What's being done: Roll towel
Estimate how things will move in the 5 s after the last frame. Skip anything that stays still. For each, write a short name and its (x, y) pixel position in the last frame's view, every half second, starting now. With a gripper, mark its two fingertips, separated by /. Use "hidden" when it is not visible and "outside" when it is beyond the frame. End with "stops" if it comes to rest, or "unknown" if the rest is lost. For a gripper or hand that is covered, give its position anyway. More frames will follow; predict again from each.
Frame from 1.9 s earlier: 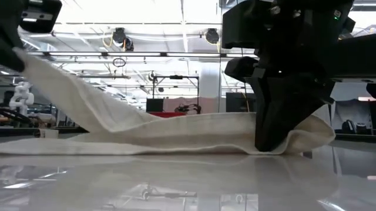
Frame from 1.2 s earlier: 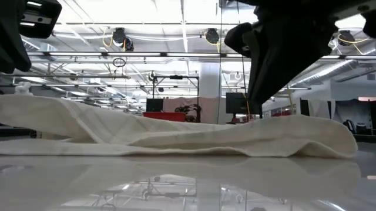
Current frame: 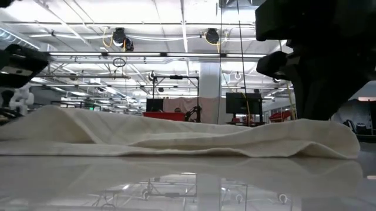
cream plaid towel: (173, 135) (173, 135) (173, 135) (173, 135) (173, 135) (173, 135) (171, 135) (164, 135) stops
robot's left gripper: outside (116, 15)/(114, 13) (150, 67)/(151, 66) (142, 111)/(144, 110) (134, 116)/(139, 116) (128, 122)/(133, 121) (130, 128)/(135, 127) (135, 131)/(135, 131) (127, 116)/(128, 116) (119, 94)/(119, 94) (116, 109)/(117, 109)
robot's right gripper: (307, 133)/(306, 133) (260, 59)/(259, 60) (234, 94)/(233, 94) (232, 95)/(232, 95) (225, 92)/(224, 92) (224, 91)/(223, 91) stops

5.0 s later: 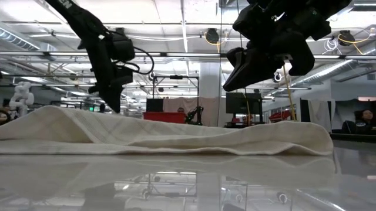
cream plaid towel: (162, 135) (162, 135) (162, 135) (162, 135) (162, 135) (162, 135) (162, 135) (162, 135) (158, 134) (147, 135) (146, 135)
robot's left gripper: (116, 109)/(117, 109) (114, 97)/(120, 95) (92, 124)/(93, 122) (97, 123)/(93, 126) (104, 118)/(96, 123) (105, 129)/(94, 135) (105, 131)/(102, 133) (107, 118)/(106, 118) (94, 107)/(93, 108) (83, 108)/(83, 109) (92, 91)/(81, 96)
robot's right gripper: (224, 89)/(224, 89) (249, 109)/(248, 109) (254, 111)/(253, 111) (258, 114)/(257, 114) (243, 126)/(243, 125) (253, 130)/(252, 130) (253, 131)/(253, 131) (253, 131)/(253, 131) (247, 128)/(246, 128) (248, 122)/(247, 123) (238, 96)/(237, 96)

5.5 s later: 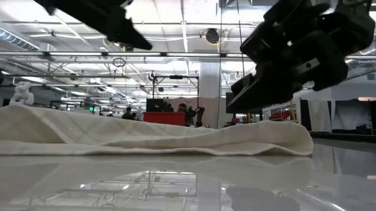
cream plaid towel: (146, 135) (146, 136) (149, 136) (158, 137) (170, 142) (171, 146) (170, 147) (170, 147) (170, 146) (172, 145) (173, 144)
robot's left gripper: (148, 45)/(150, 45) (159, 60)/(162, 60) (186, 101)/(187, 101) (191, 124)/(193, 125) (189, 127)/(192, 128) (185, 101)/(187, 102) (166, 107)/(166, 106) (148, 102)/(146, 98) (77, 155)/(72, 154) (113, 106)/(109, 103) (136, 65)/(139, 65)
robot's right gripper: (228, 108)/(227, 108) (218, 138)/(217, 138) (233, 160)/(232, 160) (247, 165)/(246, 165) (274, 173)/(271, 173) (292, 144)/(289, 145) (219, 93)/(218, 93) (195, 126)/(195, 126) (203, 139)/(203, 139) (204, 119)/(204, 119) (217, 105)/(217, 105)

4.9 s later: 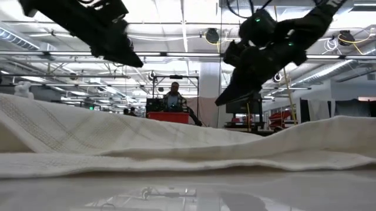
robot's left gripper: (138, 64)/(140, 64) (124, 99)/(128, 99) (83, 114)/(91, 114) (88, 116)/(94, 116) (87, 126)/(93, 125) (90, 129)/(93, 129) (91, 129)/(91, 129) (107, 115)/(107, 115) (101, 117)/(102, 117) (100, 114)/(106, 116) (103, 114)/(109, 115)

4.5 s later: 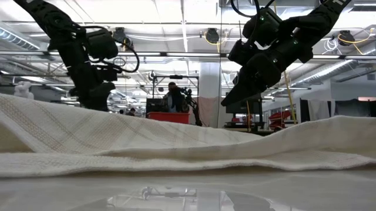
cream plaid towel: (173, 144) (173, 144) (174, 143) (175, 142) (175, 142) (175, 142) (175, 142) (176, 142) (176, 142) (176, 142) (169, 137)
robot's left gripper: (100, 114)/(106, 116) (103, 114)/(109, 115) (96, 127)/(105, 129) (100, 133)/(106, 134) (100, 135)/(101, 135) (106, 124)/(106, 124) (113, 110)/(113, 109) (114, 109)/(114, 109) (114, 109)/(114, 109) (114, 108)/(114, 108) (117, 104)/(117, 104)
robot's right gripper: (221, 104)/(221, 104) (221, 104)/(221, 104) (221, 104)/(221, 104) (221, 104)/(221, 104) (221, 104)/(221, 104) (214, 97)/(214, 97) (218, 99)/(221, 102) (208, 119)/(215, 125) (210, 131)/(215, 136) (211, 134)/(212, 135) (209, 122)/(209, 122)

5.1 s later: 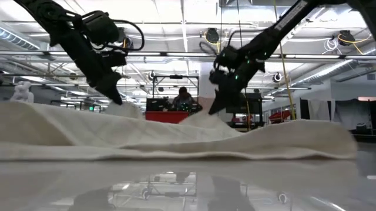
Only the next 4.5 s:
cream plaid towel: (167, 136) (167, 130) (168, 122) (168, 118) (168, 113) (169, 109) (171, 105) (172, 105) (170, 112) (178, 132)
robot's left gripper: (120, 101)/(120, 101) (123, 93)/(124, 93) (120, 76)/(120, 76) (108, 68)/(108, 68) (96, 57)/(95, 57) (80, 45)/(78, 45) (72, 54)/(71, 53) (56, 49)/(55, 48) (36, 55)/(34, 54) (33, 57)/(22, 50)
robot's right gripper: (209, 113)/(209, 113) (217, 95)/(217, 95) (226, 81)/(226, 81) (238, 77)/(238, 77) (251, 69)/(251, 69) (271, 60)/(271, 60) (277, 45)/(277, 45) (287, 50)/(287, 50) (297, 65)/(297, 65) (309, 44)/(303, 49)

